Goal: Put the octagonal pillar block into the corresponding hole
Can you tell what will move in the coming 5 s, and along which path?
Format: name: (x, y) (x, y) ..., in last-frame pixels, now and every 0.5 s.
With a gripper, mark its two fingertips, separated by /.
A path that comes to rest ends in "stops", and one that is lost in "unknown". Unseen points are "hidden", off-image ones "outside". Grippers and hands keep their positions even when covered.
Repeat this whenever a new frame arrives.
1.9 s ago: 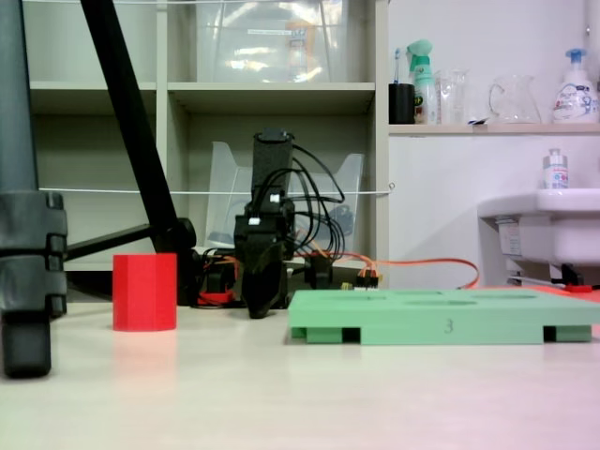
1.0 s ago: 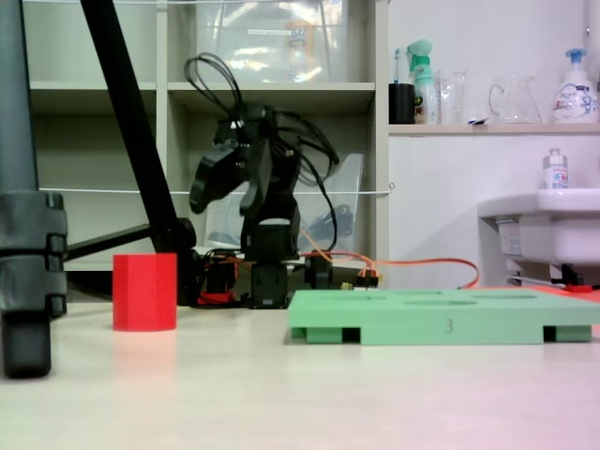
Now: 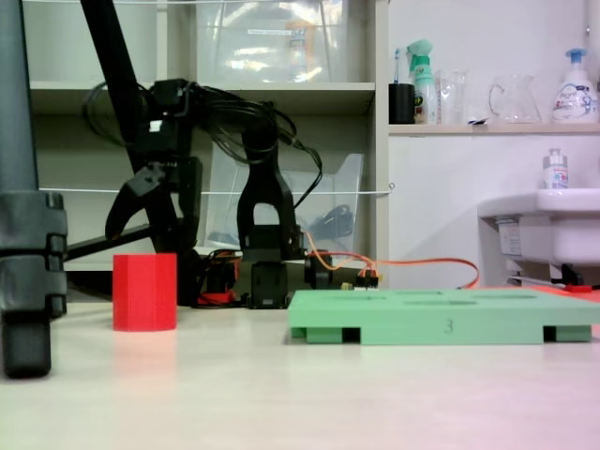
red octagonal pillar block: (144, 292) (138, 292) (137, 292) (146, 290) (185, 259) (292, 228) (389, 229) (425, 246) (438, 258) (436, 261) (437, 263)
black robot gripper: (112, 238)/(188, 247) (100, 244)/(178, 259) (98, 258)/(175, 276) (108, 260)/(184, 279) (149, 238)/(226, 247) (254, 211)/(332, 209) (346, 215)/(426, 205) (379, 233)/(459, 220) (391, 246)/(472, 232) (391, 250)/(471, 235) (391, 254)/(471, 235)

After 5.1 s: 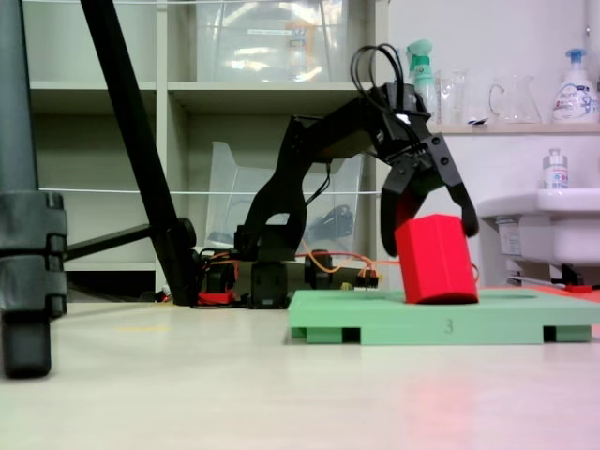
red octagonal pillar block: (437, 263) (439, 269) (437, 264) (434, 258) (431, 252) (437, 260) (437, 268) stops
black robot gripper: (391, 255)/(472, 235) (397, 263)/(476, 250) (394, 255)/(474, 241) (392, 247)/(472, 232) (388, 238)/(468, 224) (391, 246)/(472, 236) (392, 256)/(472, 249) (393, 254)/(474, 244) stops

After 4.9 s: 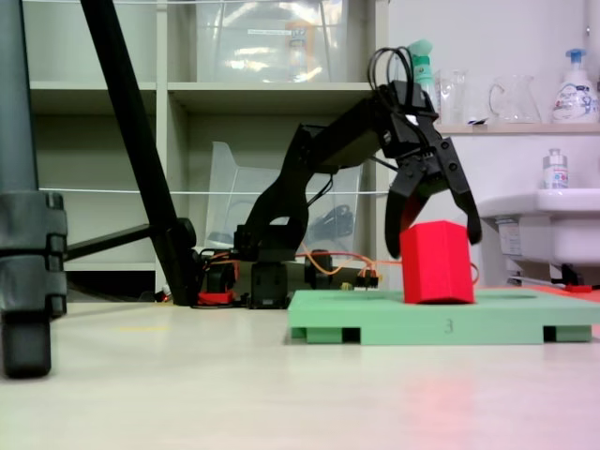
red octagonal pillar block: (437, 266) (437, 266) (433, 267) (434, 273) (434, 273) (434, 273) (441, 293) stops
black robot gripper: (395, 257)/(475, 243) (394, 256)/(474, 242) (387, 249)/(468, 233) (388, 252)/(470, 237) (381, 223)/(469, 212) (388, 232)/(476, 230) (393, 274)/(484, 273) (364, 119)/(371, 120) (257, 140)/(264, 140) (255, 265)/(261, 266) (257, 293)/(262, 294)

